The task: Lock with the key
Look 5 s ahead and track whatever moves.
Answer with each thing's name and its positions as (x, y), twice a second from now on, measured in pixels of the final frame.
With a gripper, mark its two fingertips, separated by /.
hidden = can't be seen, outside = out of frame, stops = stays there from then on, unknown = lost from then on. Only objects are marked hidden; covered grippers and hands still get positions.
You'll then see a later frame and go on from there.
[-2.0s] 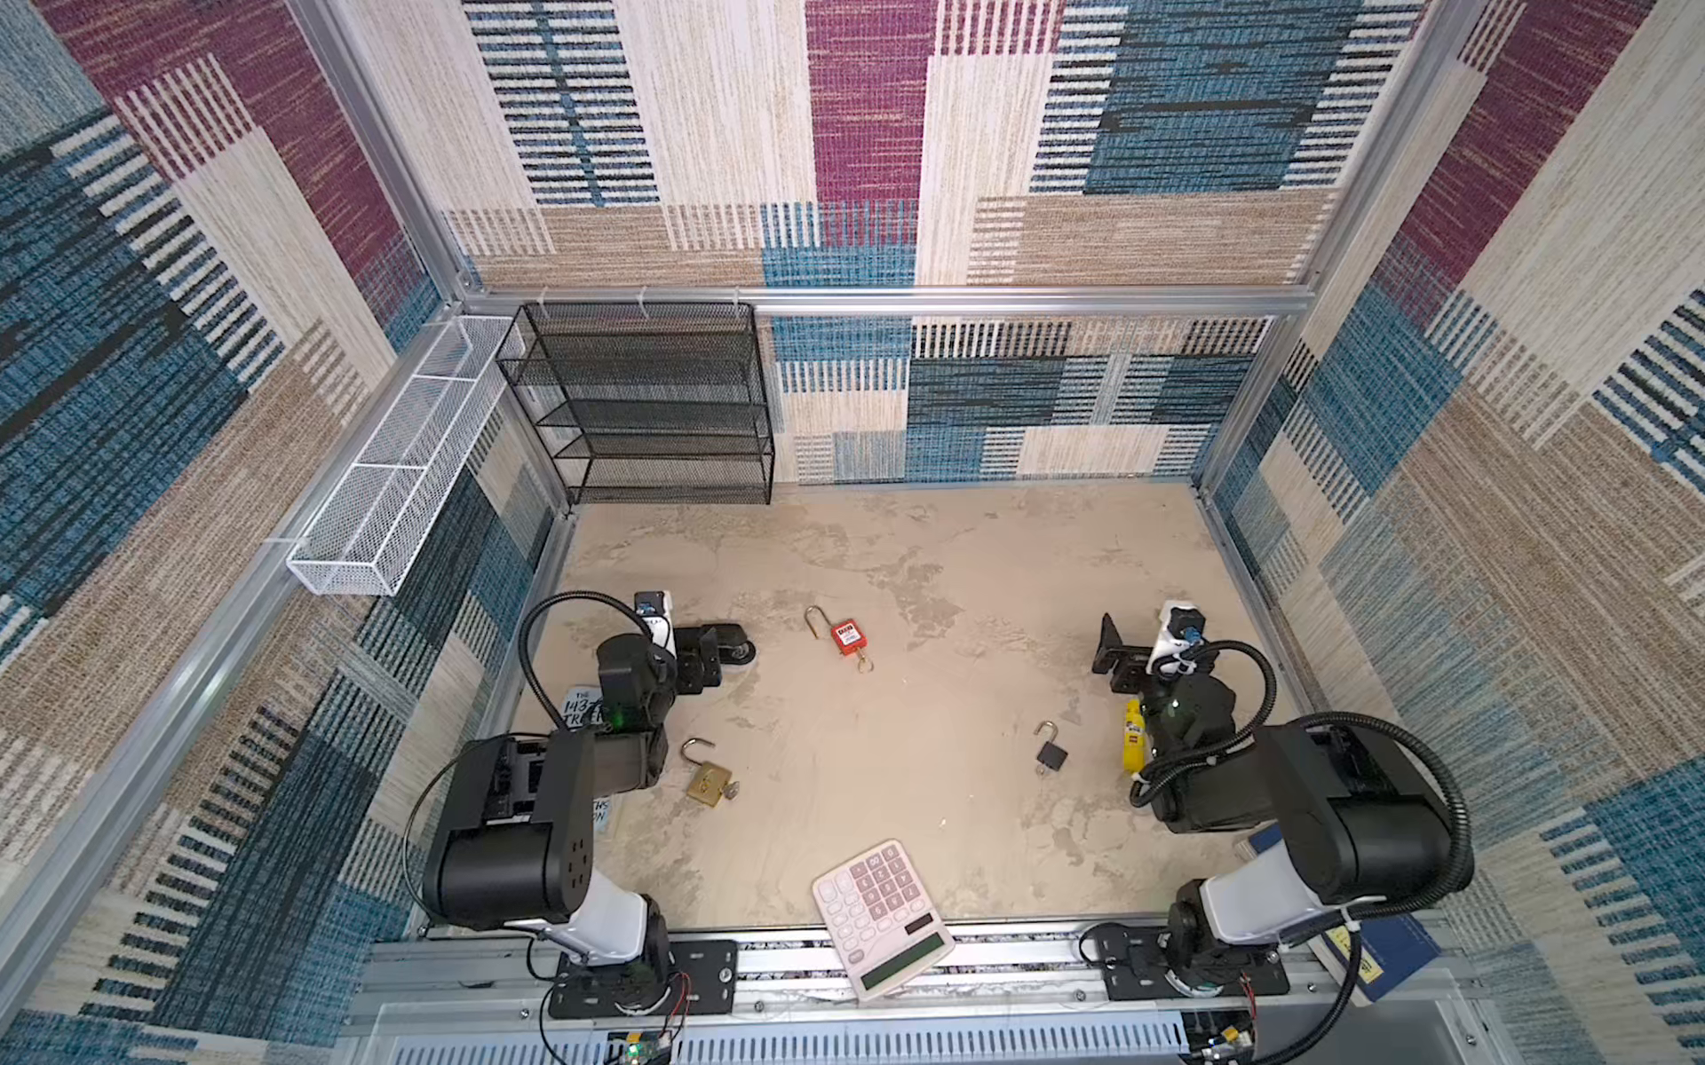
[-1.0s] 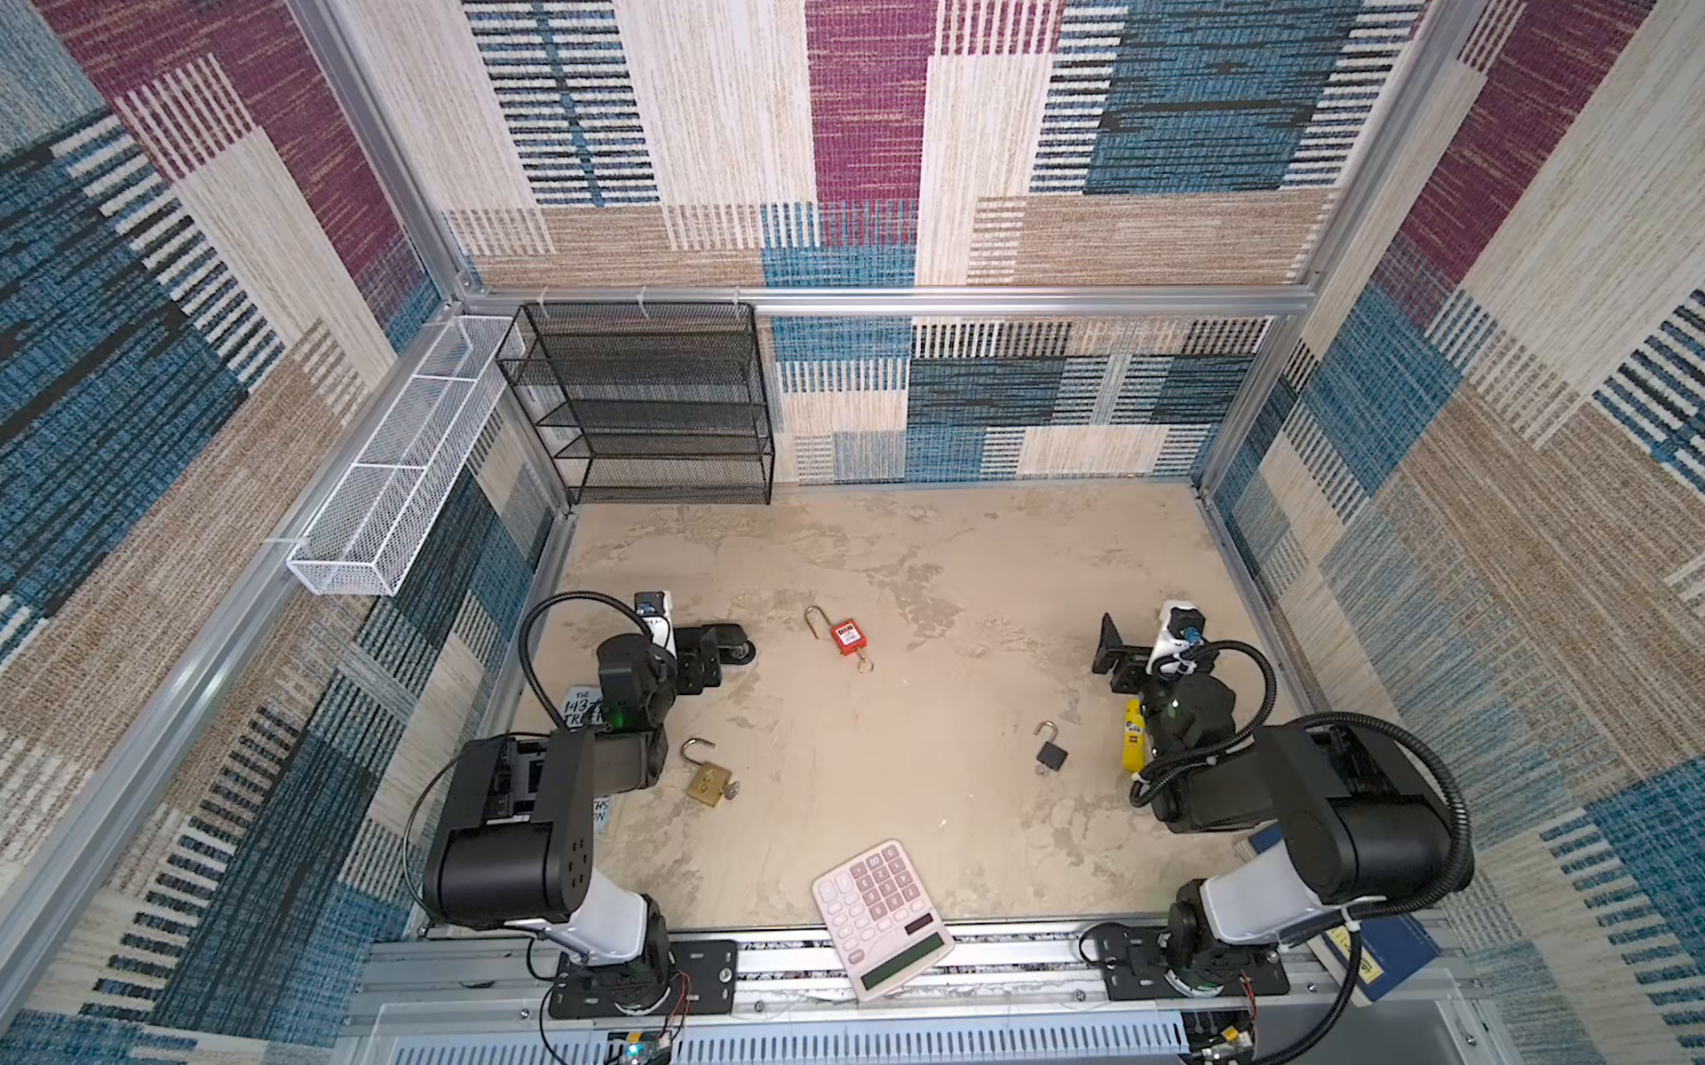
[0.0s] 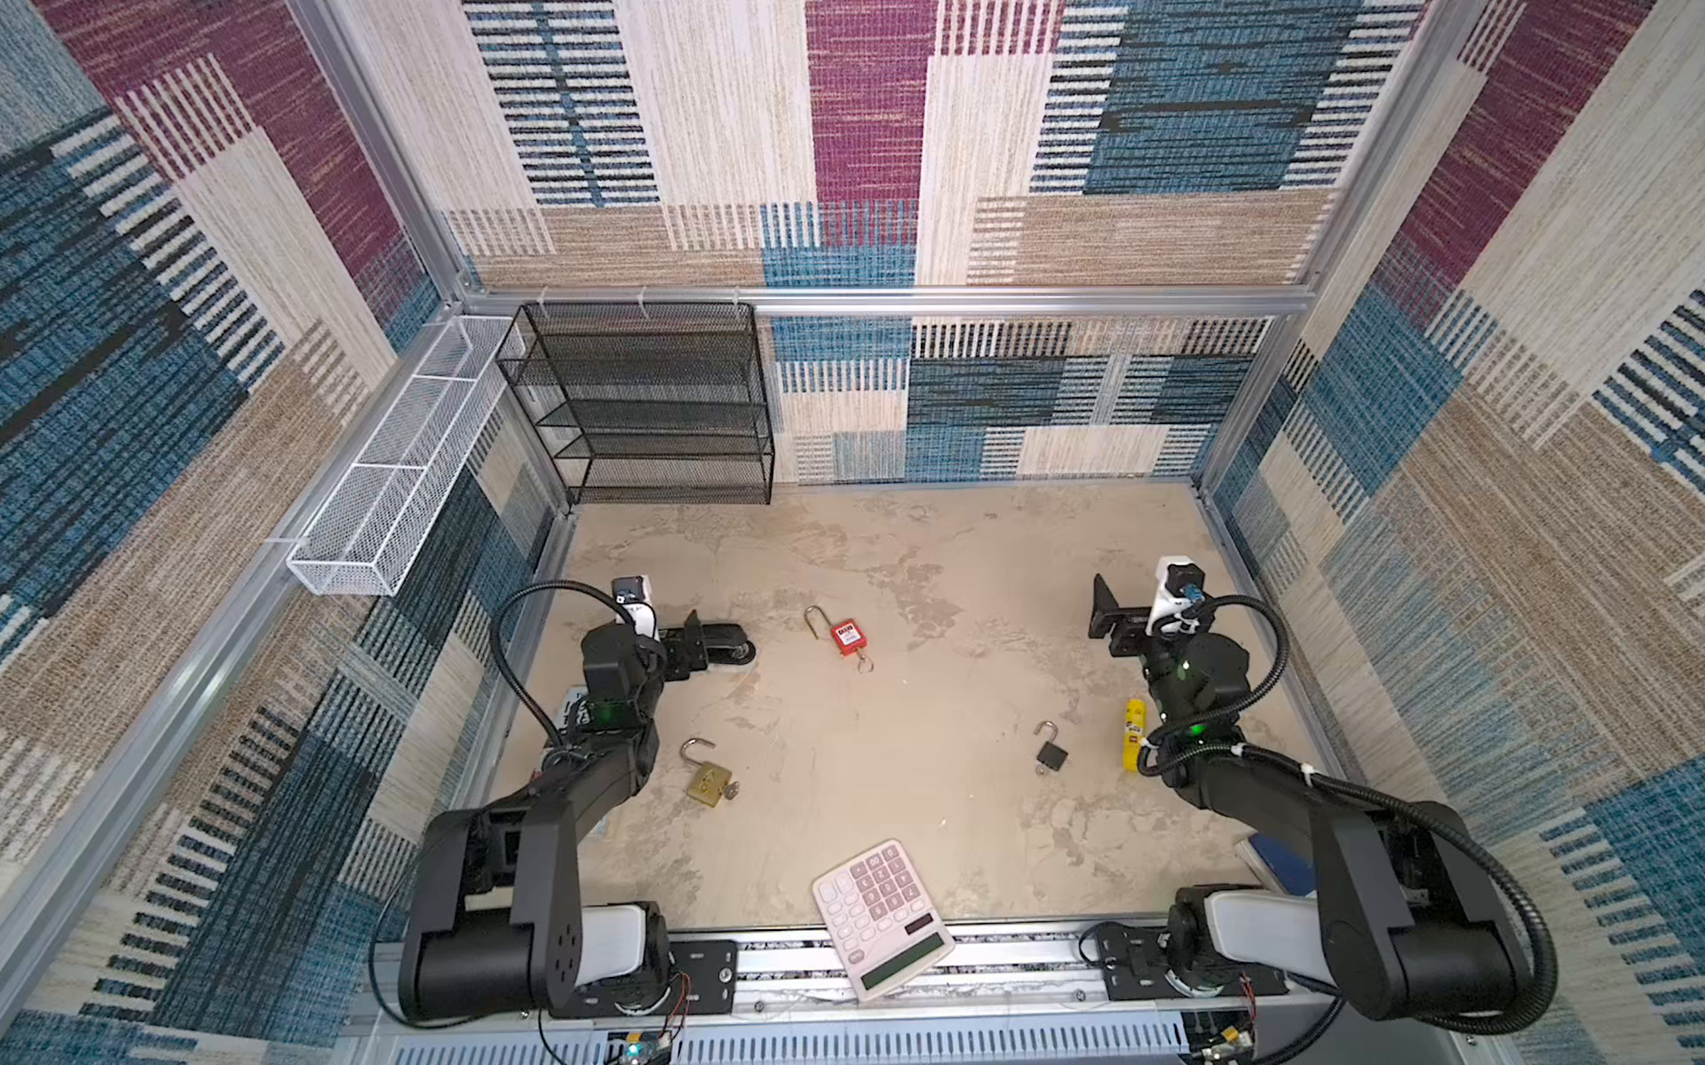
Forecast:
brass padlock: (706, 775) (706, 775) (706, 775) (706, 775) (706, 775) (705, 774) (710, 765) (745, 731) (778, 690) (791, 659) (794, 647)
robot's left gripper: (626, 621)/(693, 615) (601, 655)/(672, 630) (608, 734)/(680, 697) (613, 771)/(662, 709) (615, 772)/(648, 704) (614, 773)/(648, 707) (623, 776)/(655, 711) (640, 768)/(665, 710) (690, 735)/(714, 689) (758, 669)/(774, 640) (788, 642)/(796, 627)
robot's right gripper: (1098, 578)/(1169, 575) (951, 596)/(1007, 565) (807, 763)/(832, 700) (738, 814)/(750, 743) (712, 825)/(720, 756) (702, 800)/(715, 748) (711, 797)/(717, 763) (740, 775)/(749, 743) (783, 714)/(796, 682) (798, 679)/(808, 646) (796, 673)/(805, 639)

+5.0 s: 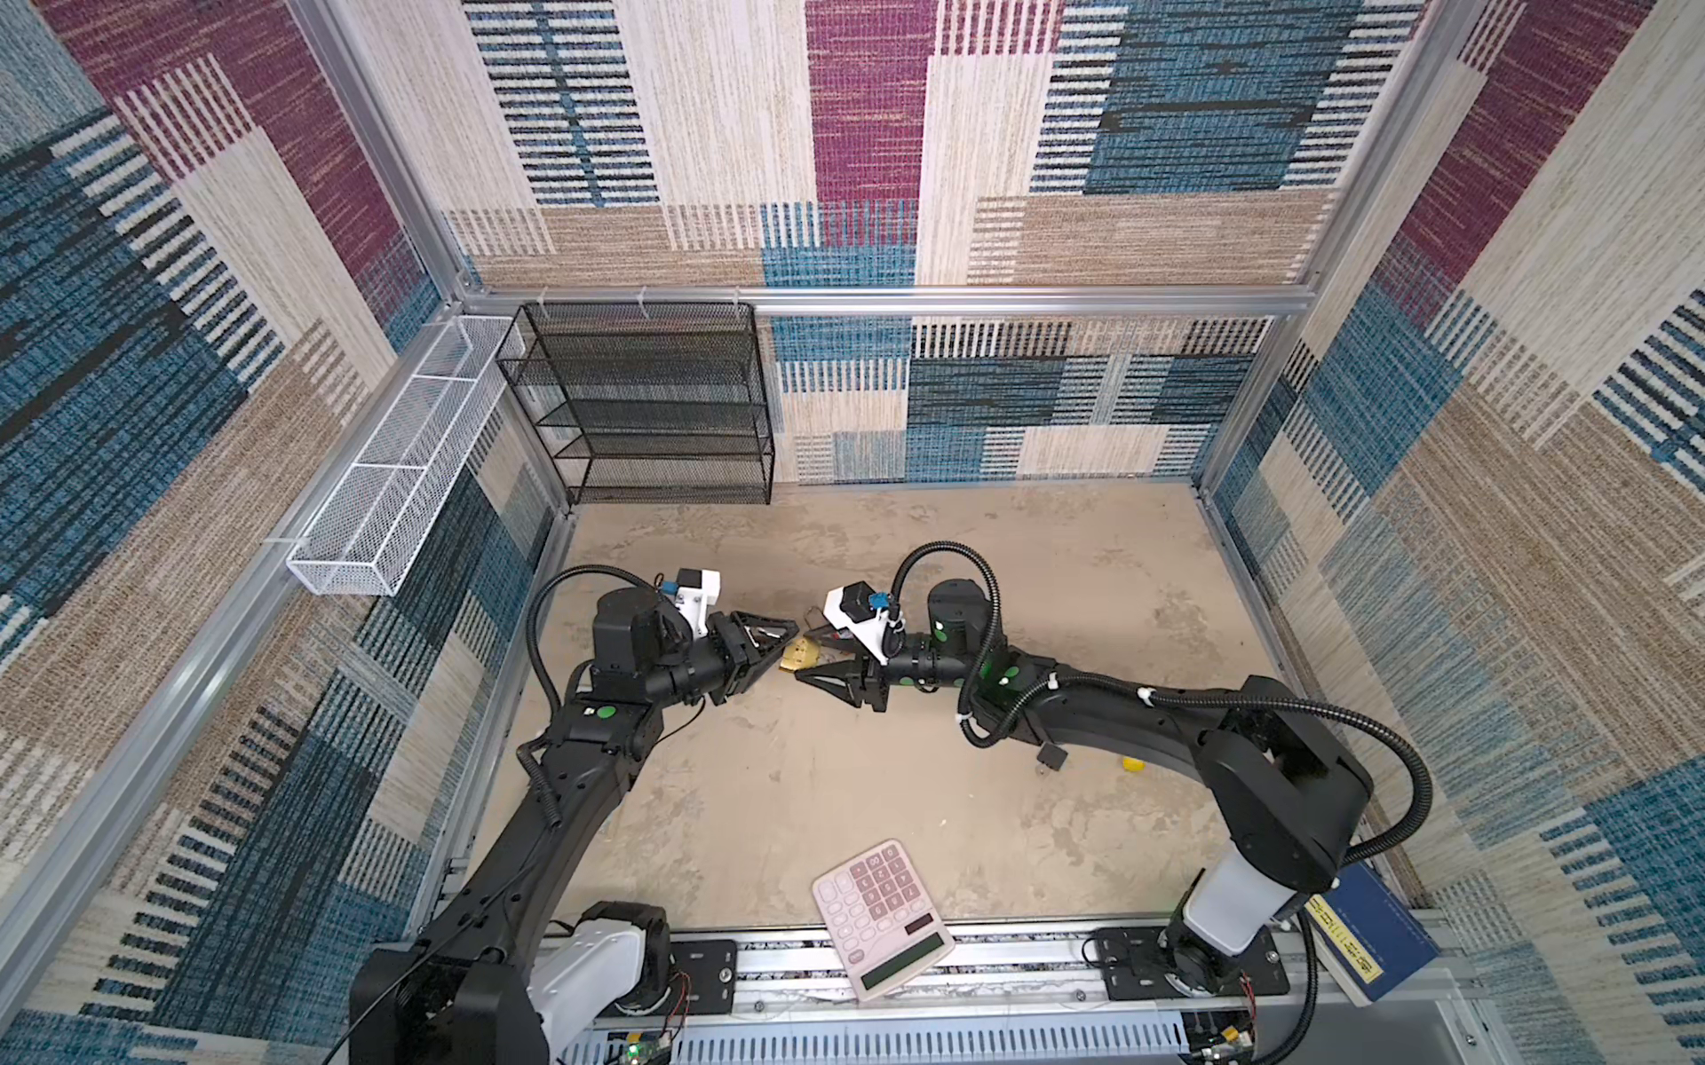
brass padlock: (794, 647) (796, 645) (794, 627) (822, 558) (858, 509) (863, 509) (864, 511) (865, 512) (866, 515) (864, 522) (861, 533)
small silver key: hidden hidden (825, 642) (854, 575) (895, 523) (901, 525) (903, 526) (904, 526) (906, 528) hidden hidden
robot's left gripper: (788, 642)/(796, 627) (798, 637)/(801, 632) (799, 629)/(802, 624) (823, 538)/(824, 537) (864, 498)/(865, 500) (866, 500)/(868, 503) (872, 500)/(874, 503) (872, 498)/(873, 501) (856, 491)/(864, 506) (769, 468)/(787, 479) (773, 503)/(800, 505)
robot's right gripper: (796, 673)/(805, 639) (794, 666)/(802, 634) (809, 660)/(828, 597) (882, 568)/(896, 523) (891, 525)/(894, 506) (890, 523)/(888, 515) (884, 527)/(881, 520) (881, 523)/(879, 521) (882, 529)/(880, 526) (882, 535)/(881, 529) (880, 548)/(879, 539)

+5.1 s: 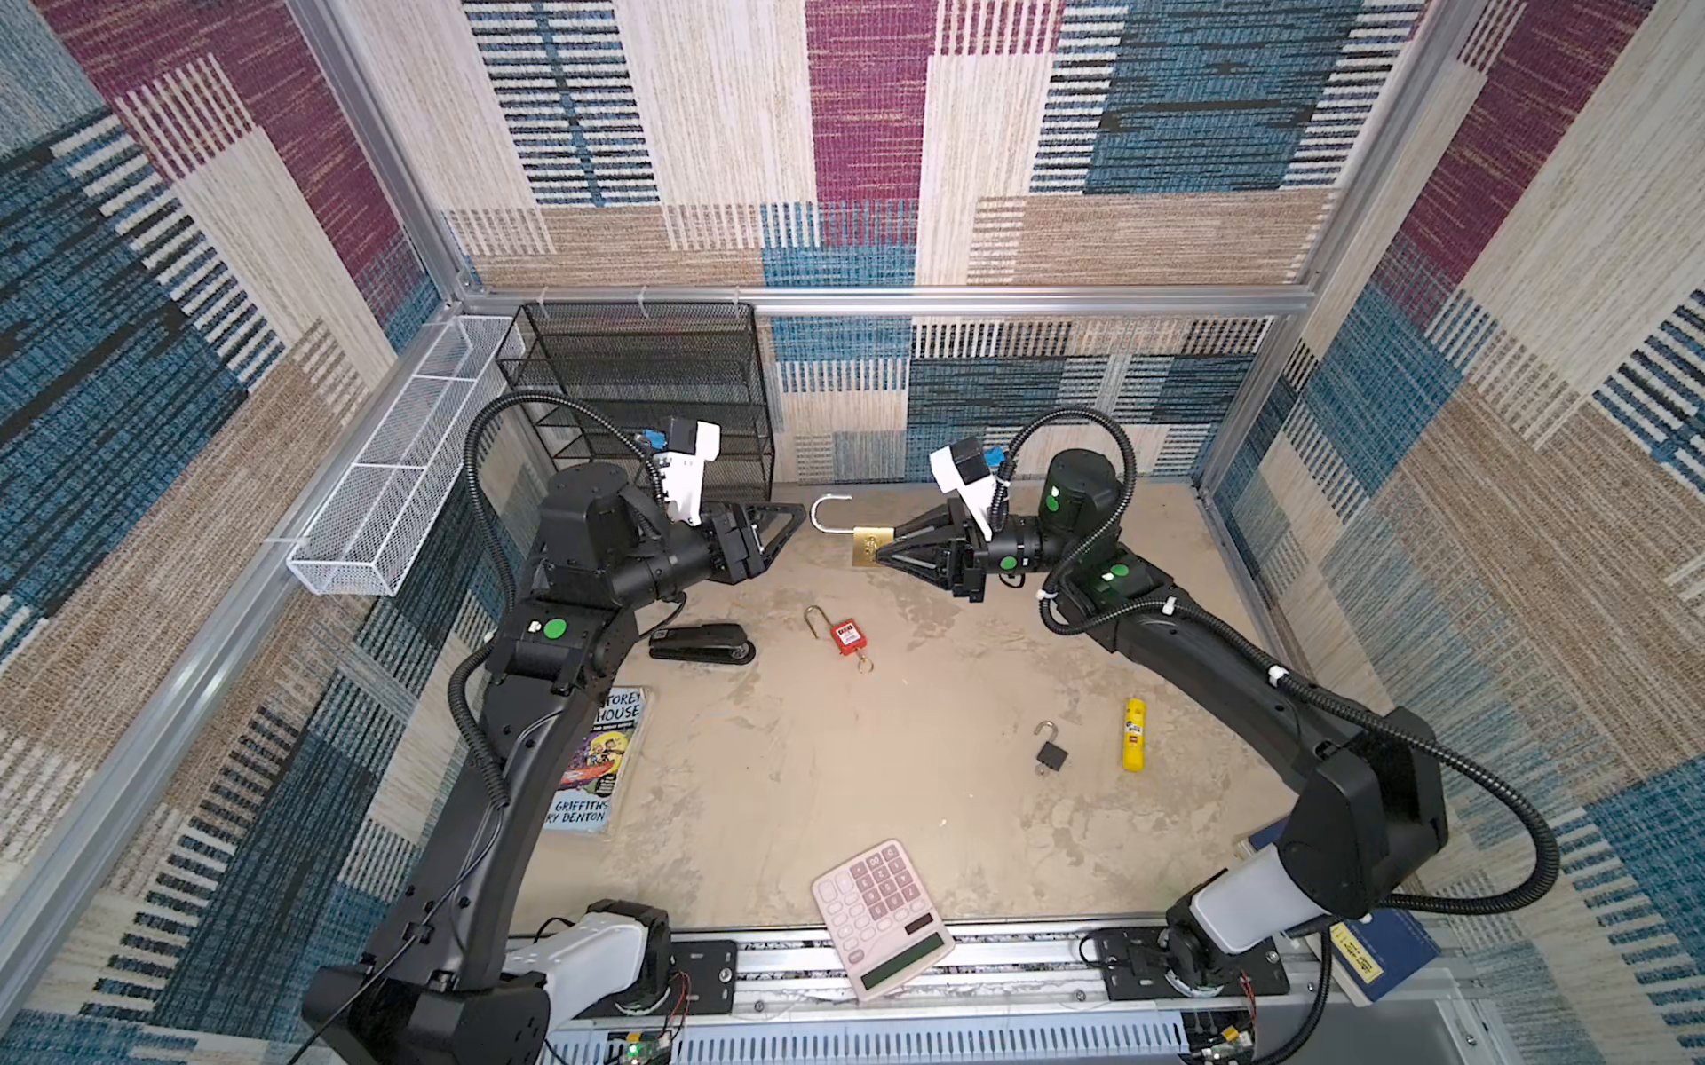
robot's left gripper: (774, 510)/(802, 511) (781, 517)/(808, 516) (783, 525)/(809, 523) (774, 489)/(793, 496) (797, 490)/(811, 511) (808, 501)/(818, 520) (813, 509)/(815, 513) (812, 513)/(812, 515) (824, 516)/(825, 518) (833, 516)/(834, 518) (840, 521)/(841, 522)

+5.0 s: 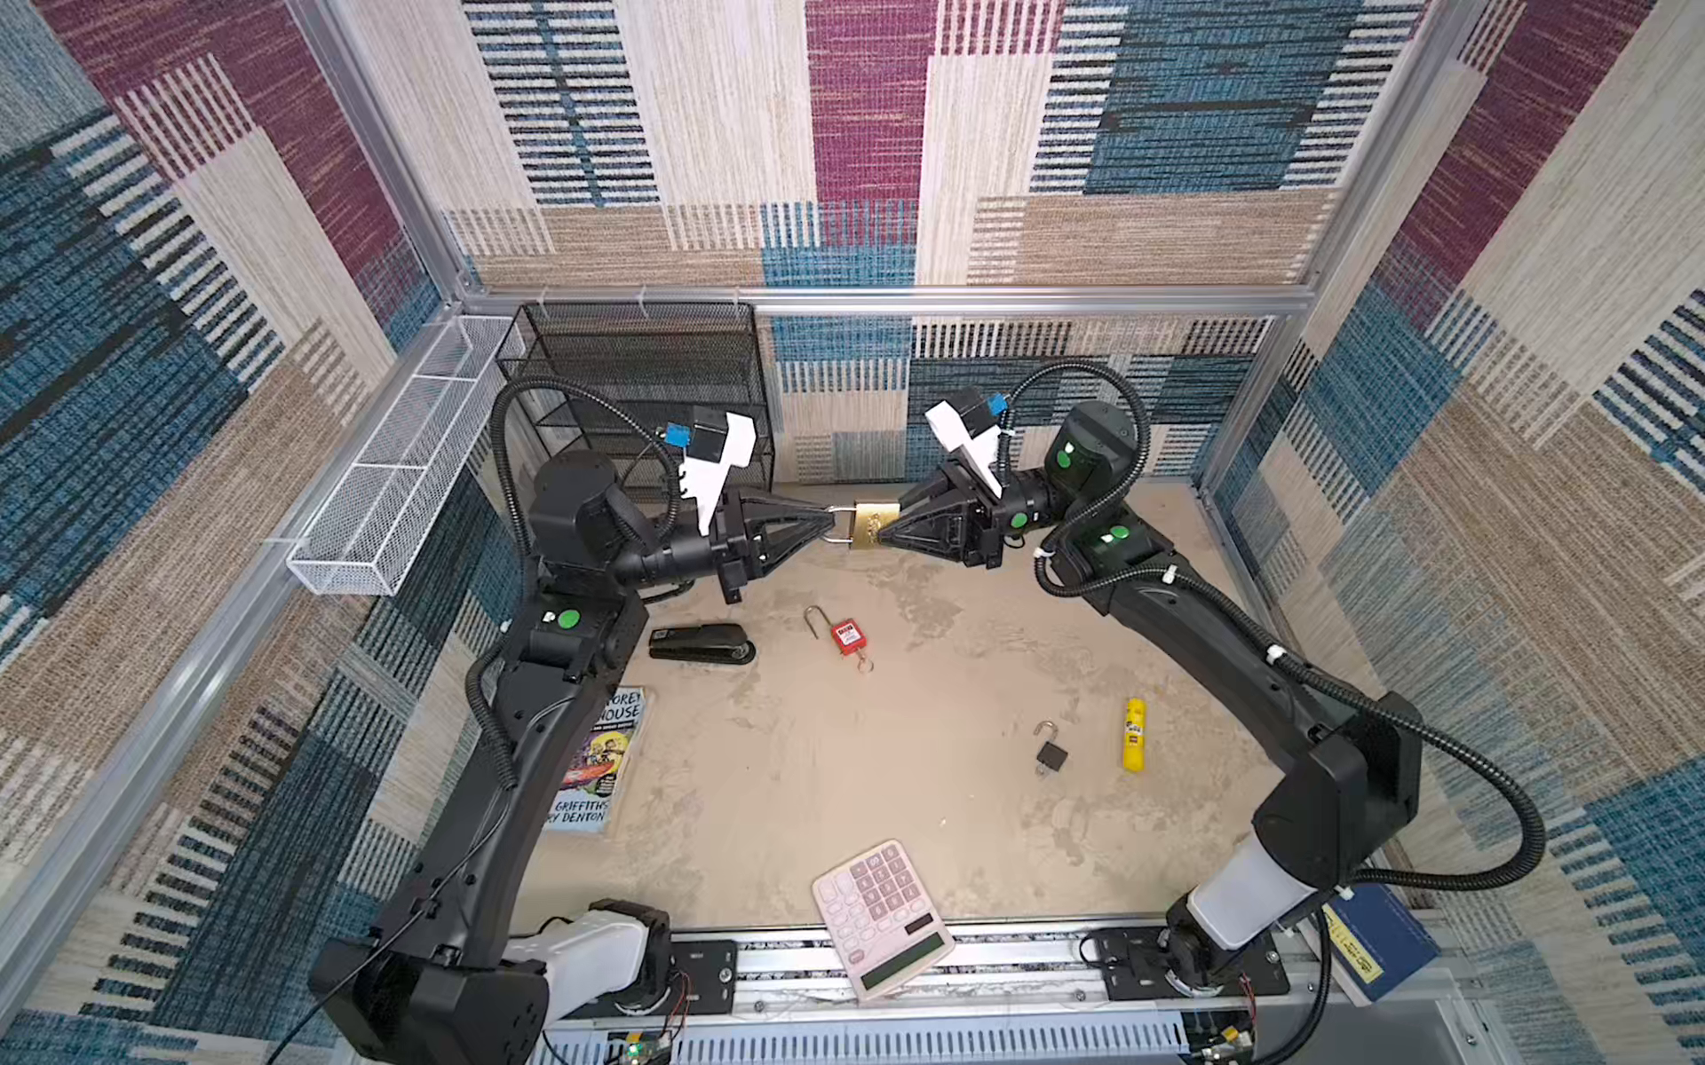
brass padlock: (863, 525) (869, 527) (867, 529) (861, 538) (864, 541) (871, 556) (897, 531) (898, 514) (892, 512) (884, 514) (876, 513)
robot's right gripper: (873, 538)/(867, 528) (878, 541)/(872, 531) (881, 528)/(876, 518) (877, 534)/(872, 523) (880, 545)/(876, 534) (890, 555)/(886, 545) (913, 529)/(909, 520) (919, 511)/(914, 501) (905, 515)/(899, 505) (899, 515)/(894, 506) (888, 515)/(884, 505)

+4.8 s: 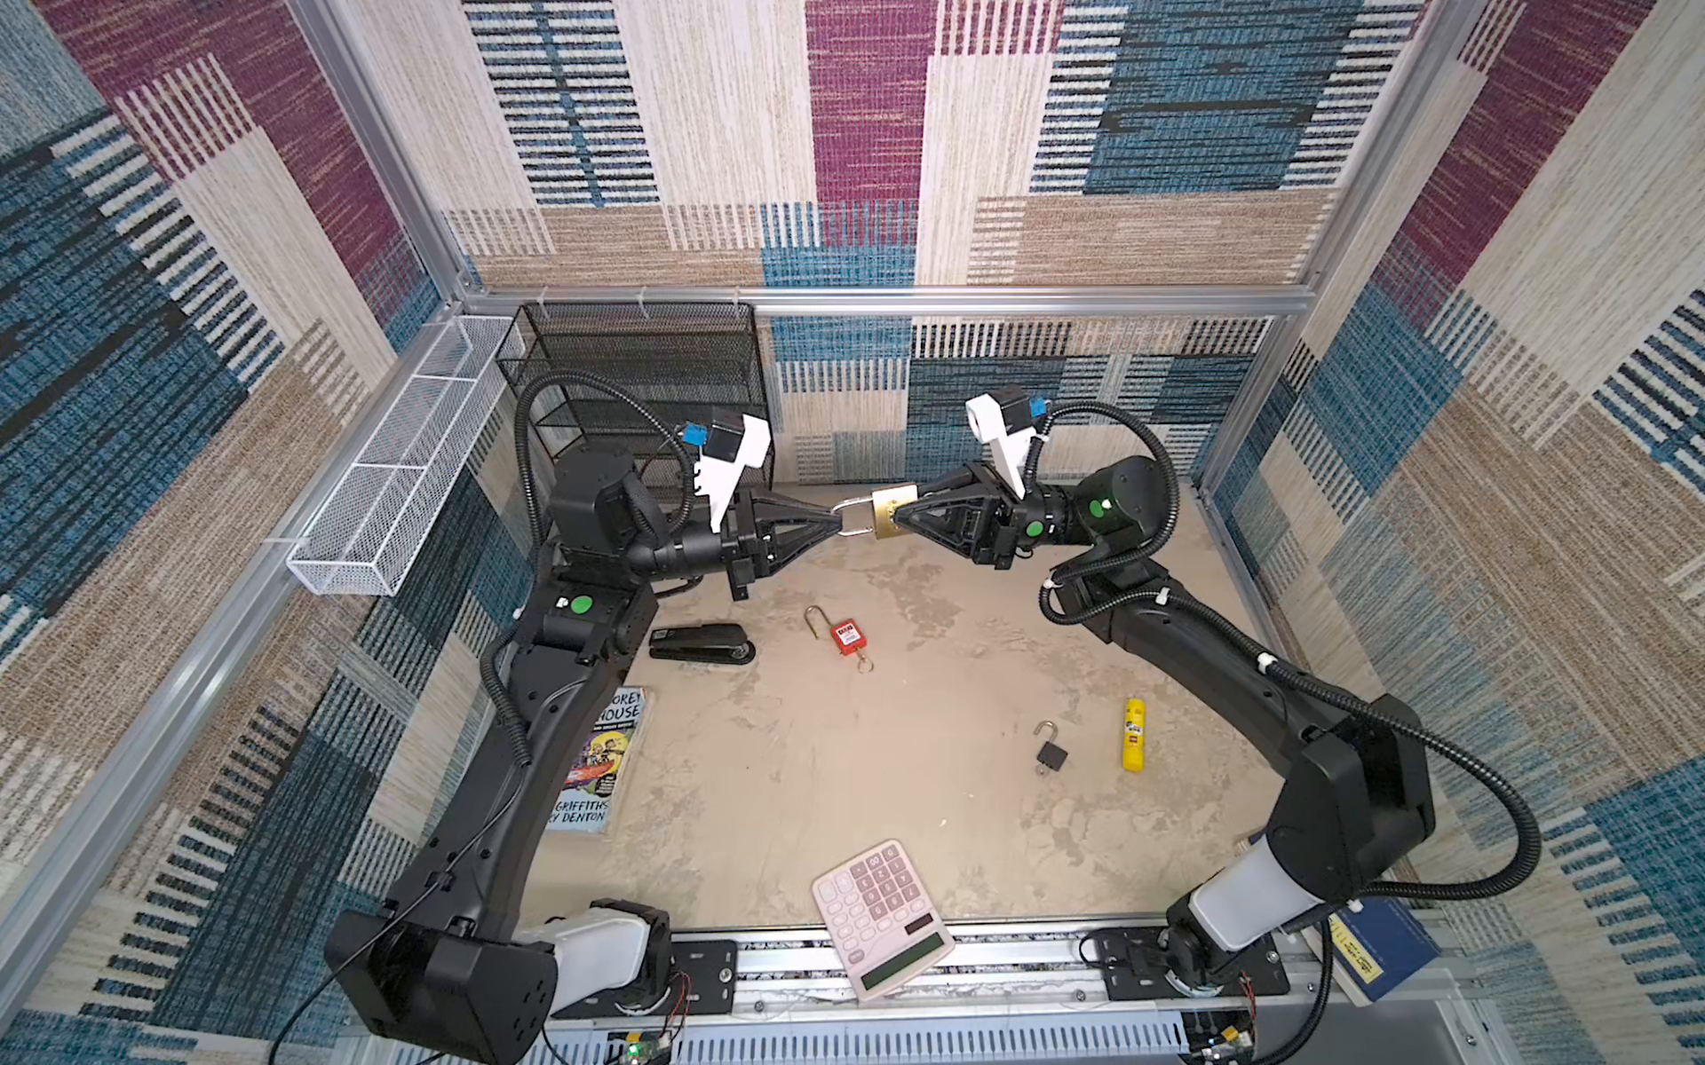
robot's right gripper: (894, 515)/(889, 506) (884, 512)/(880, 502) (882, 517)/(877, 507) (883, 518)/(879, 507) (880, 520)/(876, 510) (877, 515)/(873, 505) (902, 529)/(892, 507) (937, 534)/(924, 491) (936, 517)/(929, 490) (919, 519)/(917, 514) (923, 519)/(922, 517)

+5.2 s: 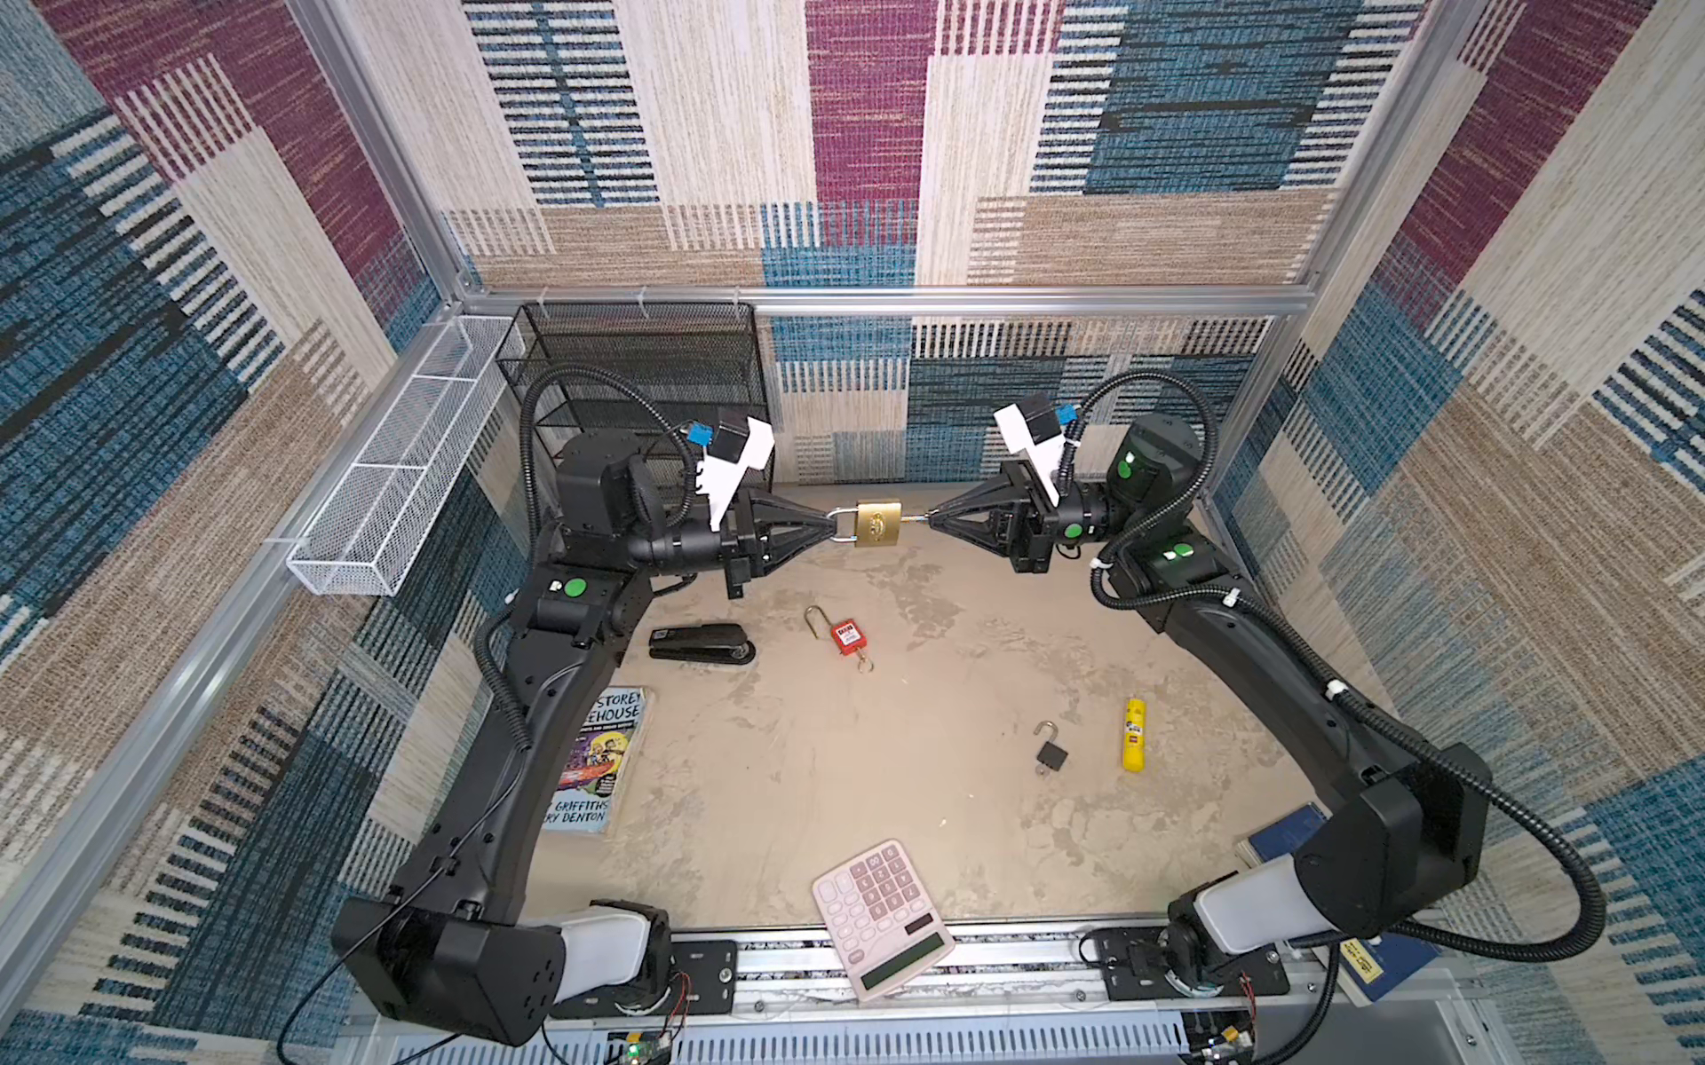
brass padlock: (869, 525) (863, 567) (836, 698) (840, 714) (843, 730) (848, 738) stops
small silver key: (919, 519) (978, 511) (994, 522) (996, 526) (998, 531) (999, 534) (999, 539) (1002, 543) (996, 579) (943, 692) (908, 740)
robot's left gripper: (832, 523)/(833, 525) (837, 563)/(838, 564) (831, 683)/(831, 684) (824, 709)/(824, 711) (843, 721)/(844, 722) (849, 722)/(849, 723) (853, 718)/(853, 723) (856, 712)/(856, 723) (854, 656)/(857, 671) (812, 665)/(825, 682) (790, 677)/(810, 691)
robot's right gripper: (933, 517)/(932, 515) (987, 513)/(988, 511) (1001, 526)/(1002, 525) (1007, 528)/(1009, 527) (1007, 534)/(1009, 533) (1006, 536)/(1008, 535) (1006, 541)/(1007, 540) (1006, 542)/(1007, 541) (1018, 568)/(1020, 567) (949, 695)/(950, 696) (913, 742)/(914, 744)

